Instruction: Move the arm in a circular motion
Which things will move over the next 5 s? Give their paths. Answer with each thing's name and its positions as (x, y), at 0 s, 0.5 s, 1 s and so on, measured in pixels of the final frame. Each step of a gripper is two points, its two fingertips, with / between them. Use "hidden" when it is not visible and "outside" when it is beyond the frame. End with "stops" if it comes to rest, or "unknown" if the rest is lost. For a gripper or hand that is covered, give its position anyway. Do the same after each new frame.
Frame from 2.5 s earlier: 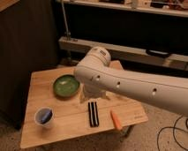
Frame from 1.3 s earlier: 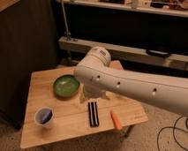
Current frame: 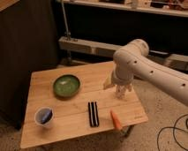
robot's right gripper: (131, 90)/(108, 88) (155, 102)/(128, 100) (147, 112)/(120, 112) (116, 107)/(91, 109) (99, 92)/(77, 96) (112, 81)/(92, 83) (136, 86)/(115, 87) (154, 105)/(128, 104) (140, 113)/(115, 114) (109, 107)/(85, 112) (95, 91)/(73, 97)

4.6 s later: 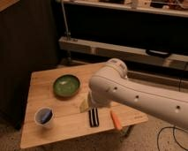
robot's right gripper: (104, 104)/(80, 110) (95, 88)/(74, 94) (111, 84)/(90, 88) (134, 94)/(112, 94) (144, 112)/(119, 113) (124, 113)/(100, 117) (99, 101)/(75, 107) (96, 87)/(74, 91) (112, 89)/(91, 90) (135, 105)/(112, 103) (139, 117)/(116, 117)

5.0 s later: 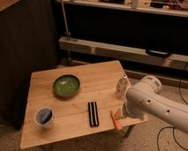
robot's right gripper: (139, 117)/(116, 117) (118, 115)/(95, 119) (92, 104)/(69, 111) (84, 91)/(62, 96) (98, 88)/(77, 91) (123, 94)/(101, 94) (146, 106)/(123, 105) (150, 115)/(126, 116) (127, 113)/(104, 116) (102, 103)/(80, 108) (103, 94)/(81, 97)

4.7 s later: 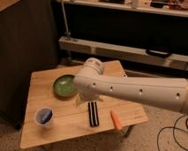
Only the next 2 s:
robot's right gripper: (99, 99)/(77, 104) (110, 93)/(89, 95) (136, 95)/(114, 95) (161, 107)/(137, 103) (171, 120)/(145, 117)

